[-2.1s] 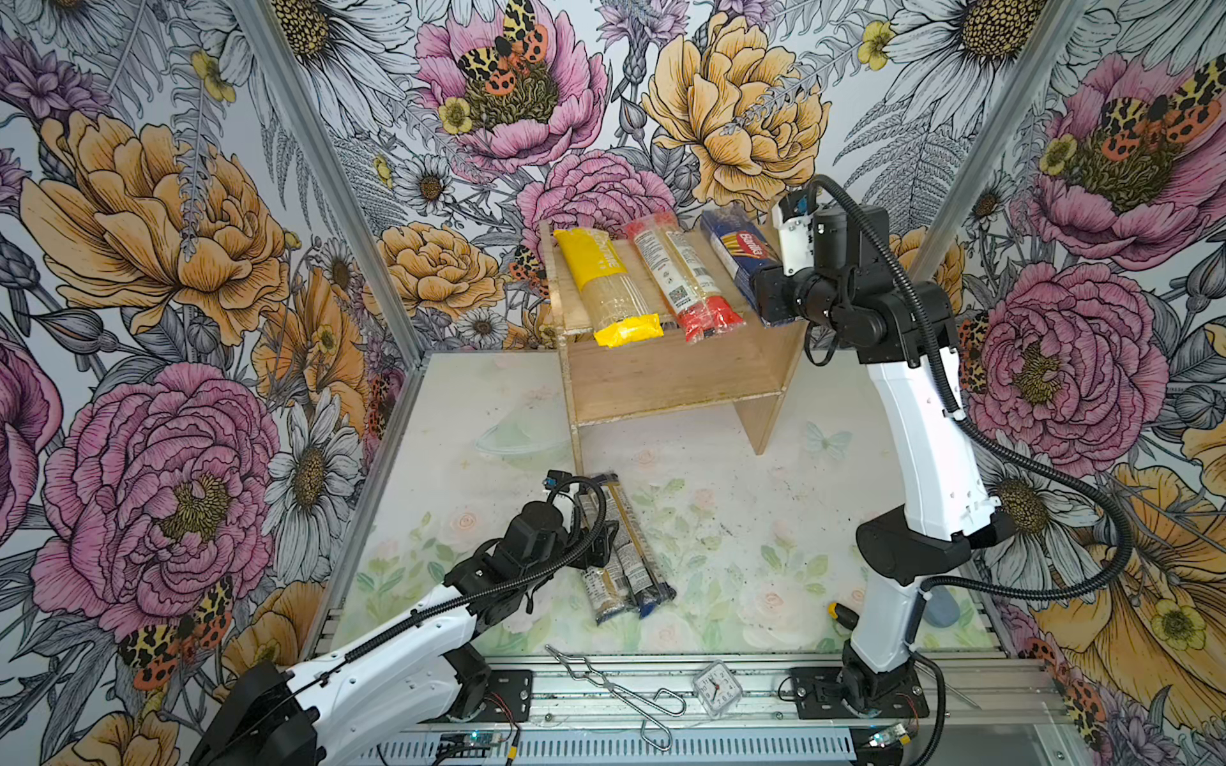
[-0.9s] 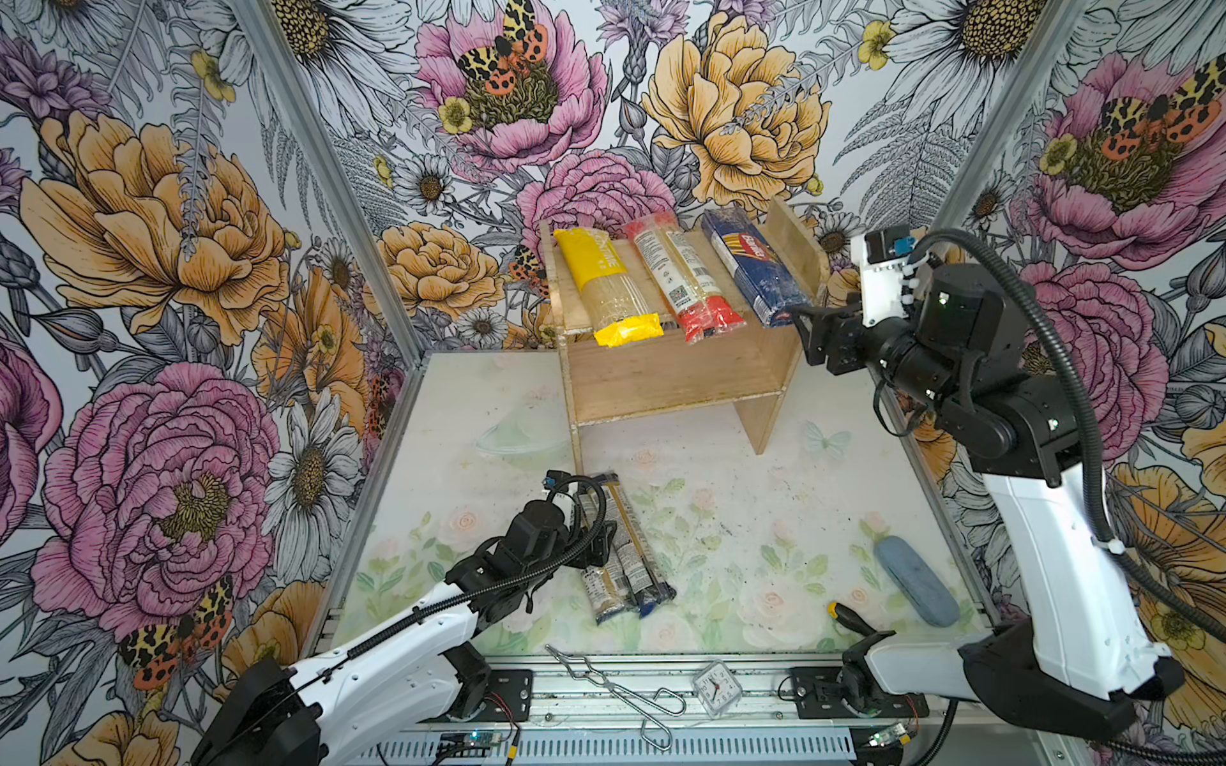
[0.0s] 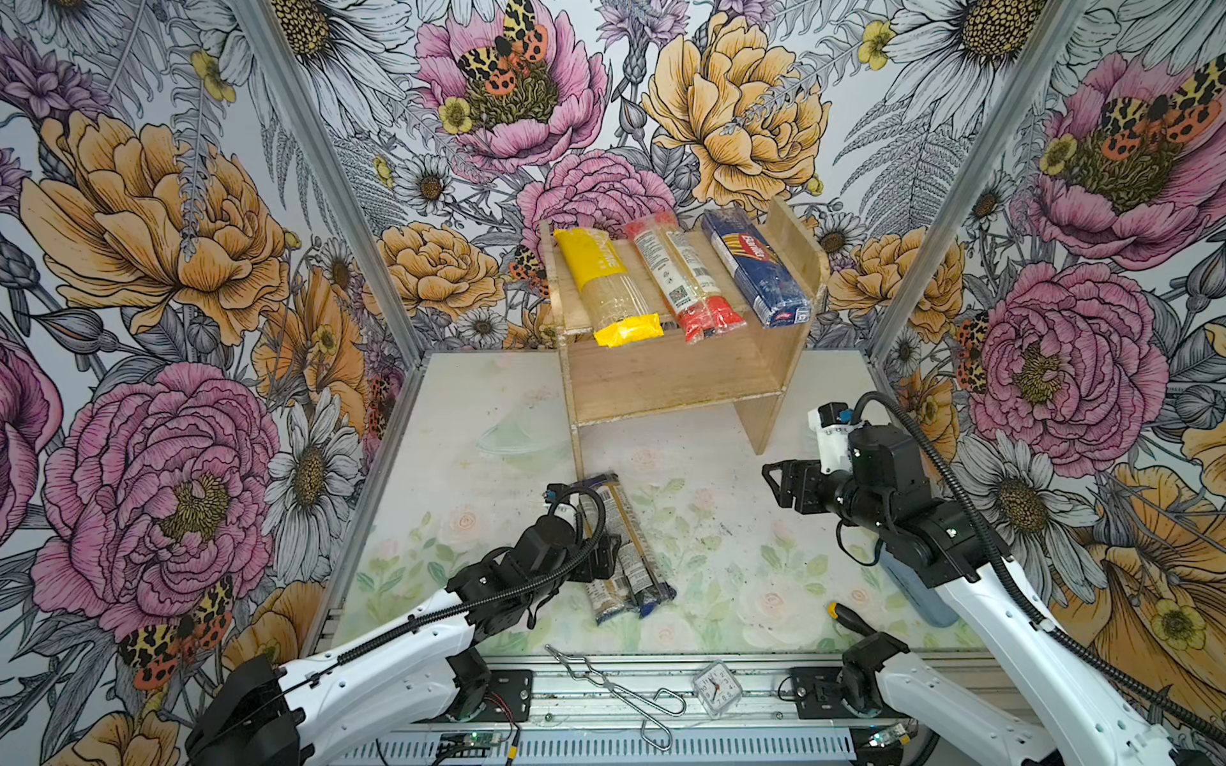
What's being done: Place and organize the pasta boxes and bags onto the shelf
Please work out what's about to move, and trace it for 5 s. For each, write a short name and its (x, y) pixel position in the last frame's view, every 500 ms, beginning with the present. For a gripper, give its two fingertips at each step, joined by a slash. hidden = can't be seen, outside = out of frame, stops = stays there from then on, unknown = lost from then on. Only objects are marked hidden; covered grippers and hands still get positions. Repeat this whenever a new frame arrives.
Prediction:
robot's left gripper: (574, 538)/(620, 540) (567, 576)/(614, 572) (562, 587)/(610, 579) (573, 583)/(622, 575) (580, 583)/(629, 573) (579, 583)/(627, 569) (578, 586)/(627, 571) (569, 594)/(619, 580) stops
robot's right gripper: (764, 470)/(803, 469) (749, 491)/(785, 491) (746, 494)/(781, 495) stops

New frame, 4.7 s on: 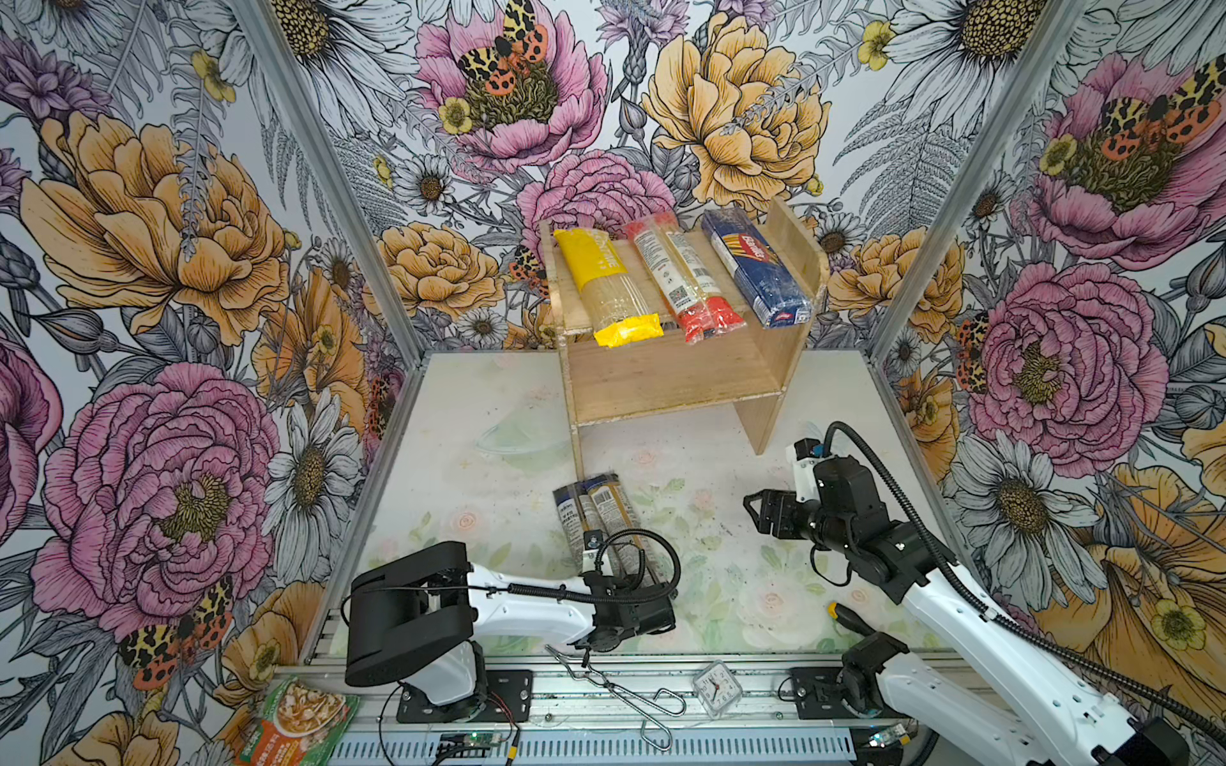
clear spaghetti bag with dark blue ends: (588, 553) (586, 553) (585, 553) (584, 553) (588, 554) (594, 555) (599, 555) (606, 555) (609, 553) (612, 544) (624, 524)
clear spaghetti bag with dark blue ends: (628, 544) (628, 544) (628, 544) (628, 544) (631, 543) (635, 542) (639, 542) (648, 542) stops
robot's left gripper: (574, 594)/(624, 587) (577, 595)/(624, 589) (569, 599)/(611, 592) (572, 598)/(611, 592) (578, 596)/(607, 592) (580, 596)/(607, 594) (588, 596)/(613, 597) (594, 593)/(619, 594) (595, 590)/(619, 593) (598, 584)/(622, 589) (610, 567)/(634, 574)

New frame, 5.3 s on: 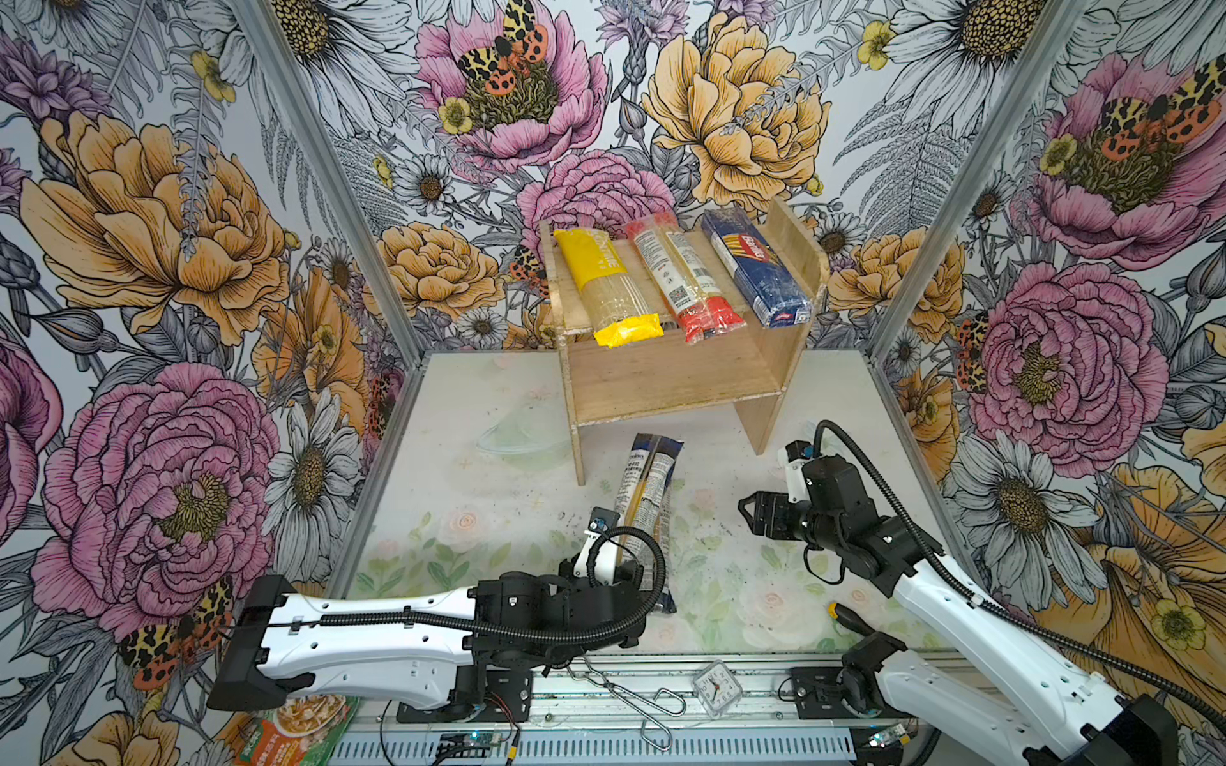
clear spaghetti bag with dark blue ends: (630, 513) (622, 486) (623, 456) (632, 430) (639, 408) (633, 393) (628, 385) (625, 377) (623, 372) stops
robot's left gripper: (610, 556)/(634, 564) (605, 529)/(630, 537) (605, 497)/(630, 501) (620, 468)/(645, 469) (631, 455)/(655, 455) (626, 442)/(650, 440) (618, 430)/(641, 428) (619, 421)/(642, 419) (620, 414)/(643, 411) (613, 409)/(637, 406) (608, 401)/(642, 395)

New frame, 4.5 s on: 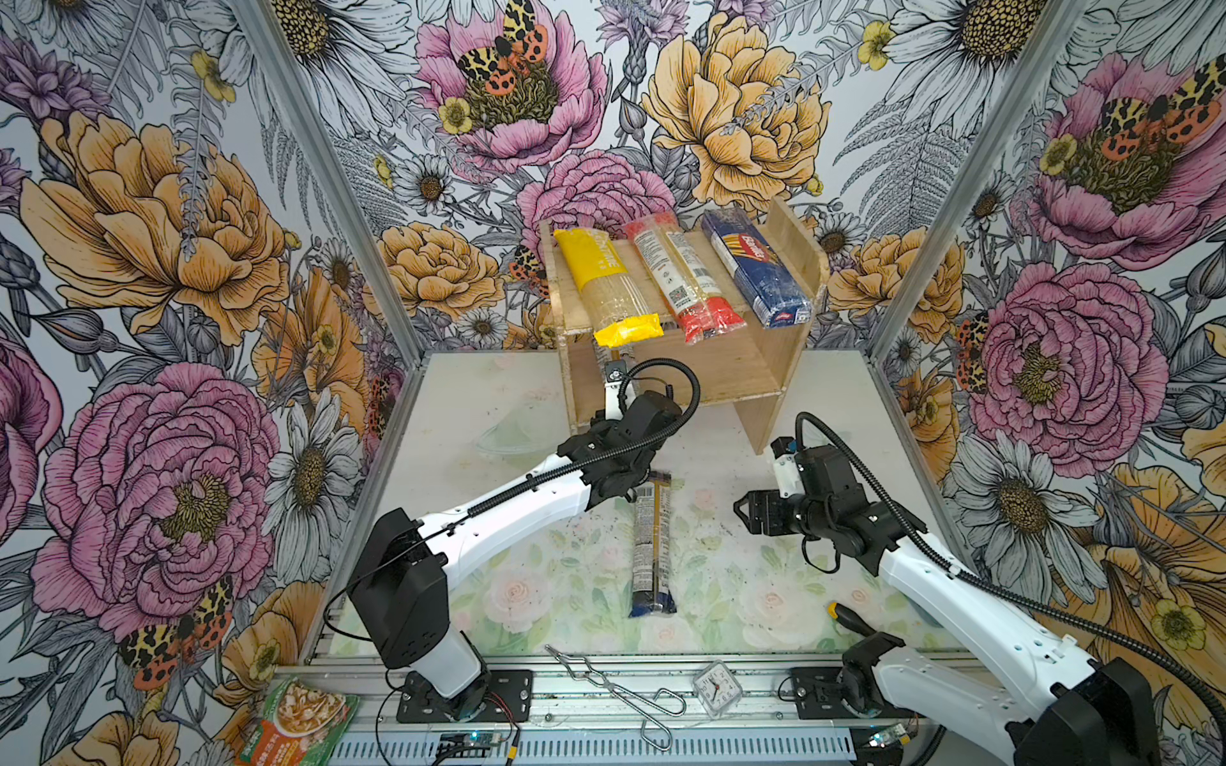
robot's left gripper: (613, 409)/(637, 406) (608, 401)/(642, 395) (597, 403)/(638, 395) (592, 416)/(638, 408) (596, 441)/(650, 441) (572, 478)/(626, 478) (565, 500)/(619, 499) (563, 528)/(615, 530) (560, 539)/(608, 547) (580, 552)/(626, 568) (584, 557)/(630, 576)
robot's right gripper: (736, 507)/(770, 505) (736, 506)/(771, 504) (736, 504)/(771, 503) (738, 501)/(772, 501) (734, 503)/(767, 505) (719, 516)/(752, 517) (699, 530)/(733, 528) (684, 541)/(718, 536) (671, 545)/(704, 538) (659, 535)/(692, 531) (651, 524)/(685, 523)

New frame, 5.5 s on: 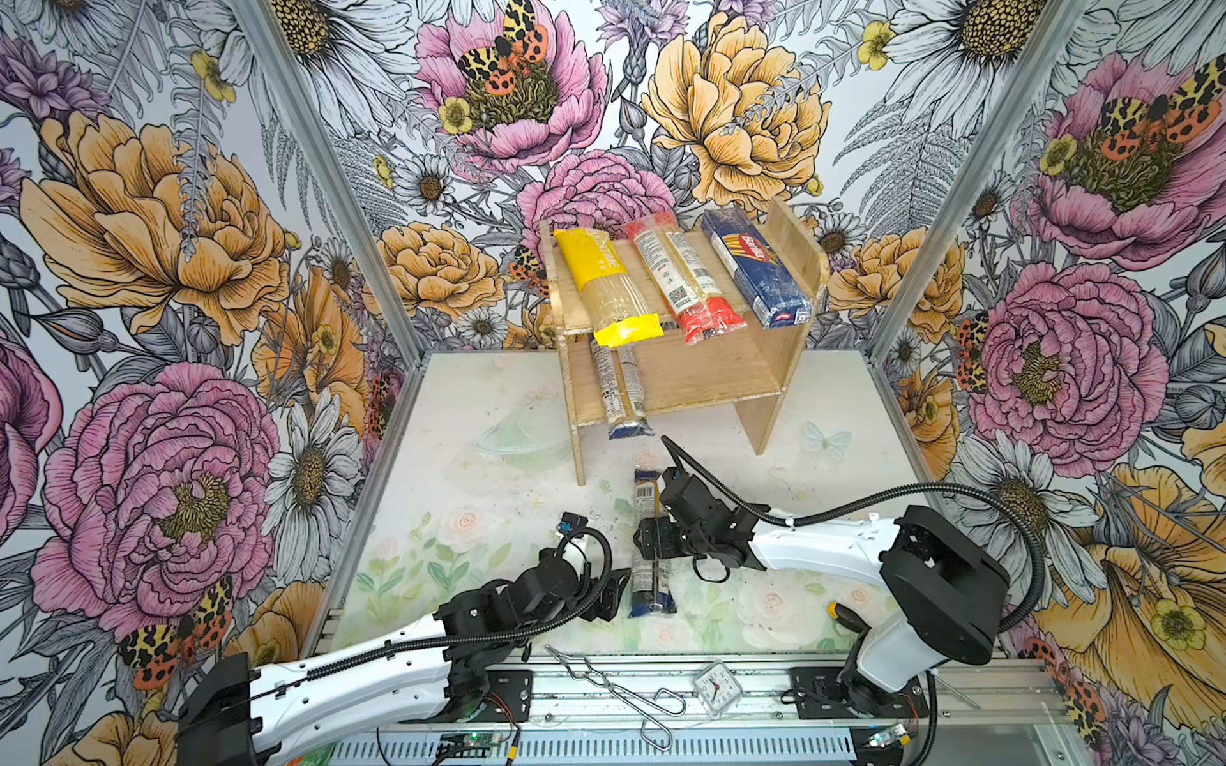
clear spaghetti bag with dark blue ends: (651, 542) (651, 542) (655, 542) (667, 541) (696, 538) stops
robot's right gripper: (636, 537)/(675, 534) (630, 542)/(669, 537) (637, 543)/(668, 537) (654, 539)/(679, 534) (689, 536)/(712, 531) (690, 537)/(726, 529) (689, 557)/(729, 548) (692, 570)/(732, 561) (692, 570)/(731, 561) (685, 566)/(723, 558) (683, 572)/(721, 564)

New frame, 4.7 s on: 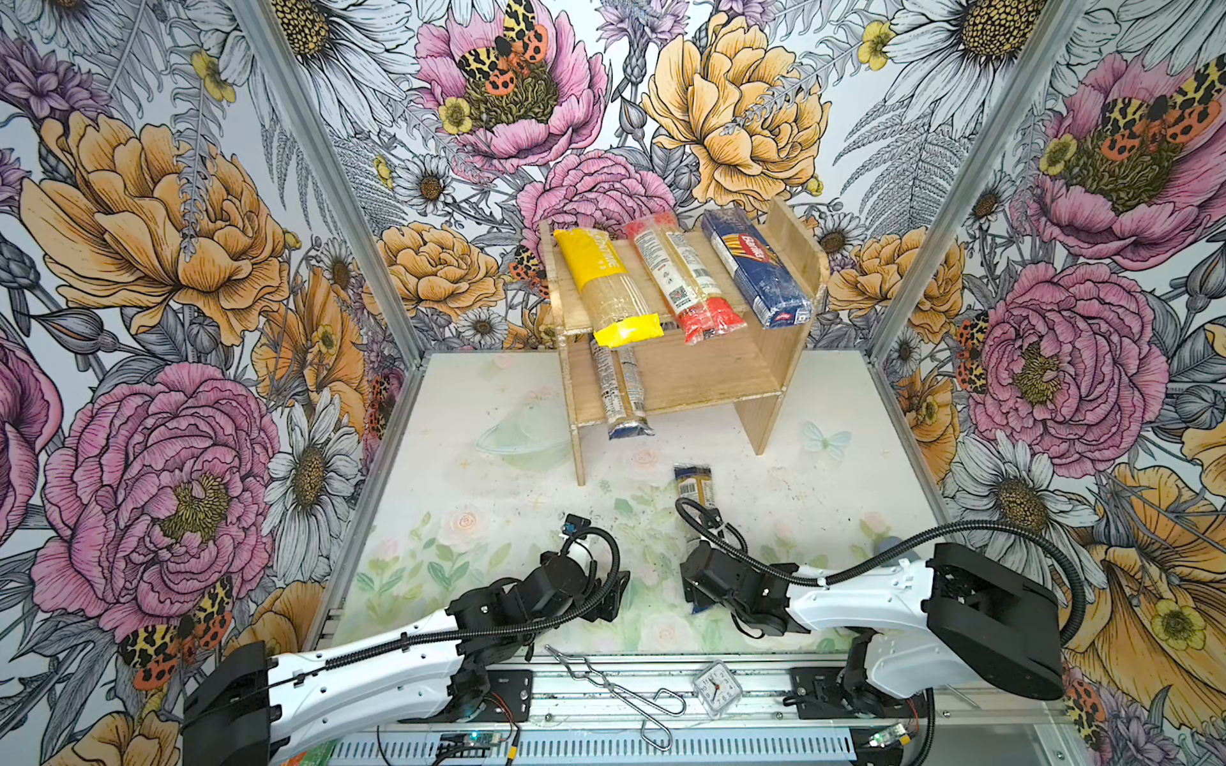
clear spaghetti bag with dark blue ends: (703, 536) (703, 536) (703, 536) (701, 537) (698, 540) (698, 543) (705, 547) (716, 550) (721, 551) stops
robot's right gripper: (683, 571)/(721, 561) (684, 576)/(722, 568) (687, 577)/(722, 571) (693, 575)/(717, 571) (693, 576)/(713, 574) (695, 581)/(712, 578) (706, 587)/(722, 584) (722, 591)/(737, 588) (727, 592)/(742, 588) stops

